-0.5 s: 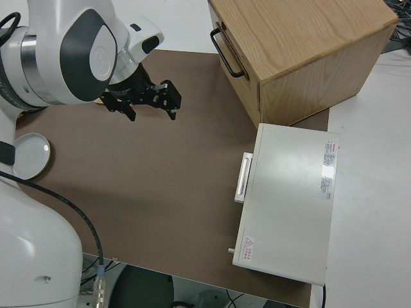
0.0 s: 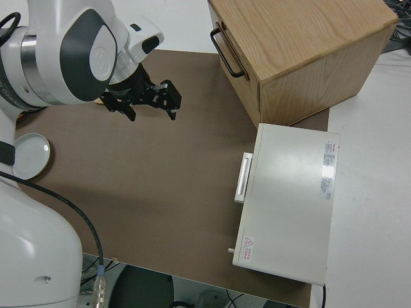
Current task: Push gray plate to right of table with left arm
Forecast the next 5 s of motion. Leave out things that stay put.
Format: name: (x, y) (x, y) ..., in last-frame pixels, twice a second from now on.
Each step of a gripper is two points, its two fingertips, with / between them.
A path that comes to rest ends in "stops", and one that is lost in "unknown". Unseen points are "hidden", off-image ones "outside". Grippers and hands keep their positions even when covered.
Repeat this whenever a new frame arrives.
gray plate: (27, 157) (27, 157) (27, 157) (27, 157) (27, 157) (27, 157) (27, 157) (27, 157) (26, 159) (40, 160) (60, 162)
left gripper: outside outside outside outside outside outside (7, 160)/(4, 164) (7, 160)/(4, 164) (7, 161)/(6, 164) (21, 162)/(20, 165) (40, 164)/(39, 167)

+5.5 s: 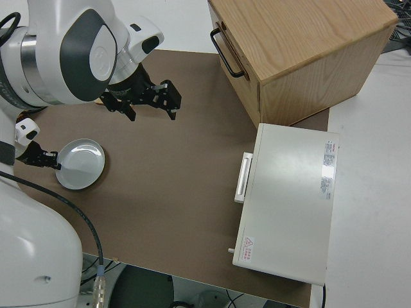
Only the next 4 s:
gray plate: (80, 164) (101, 166) (118, 168) (127, 170) (130, 170) stops
left gripper: (61, 166)/(60, 169) (81, 169)/(79, 172) (98, 172)/(96, 174) (106, 173)/(102, 176) (107, 170)/(94, 173) (108, 167)/(86, 171) outside outside outside

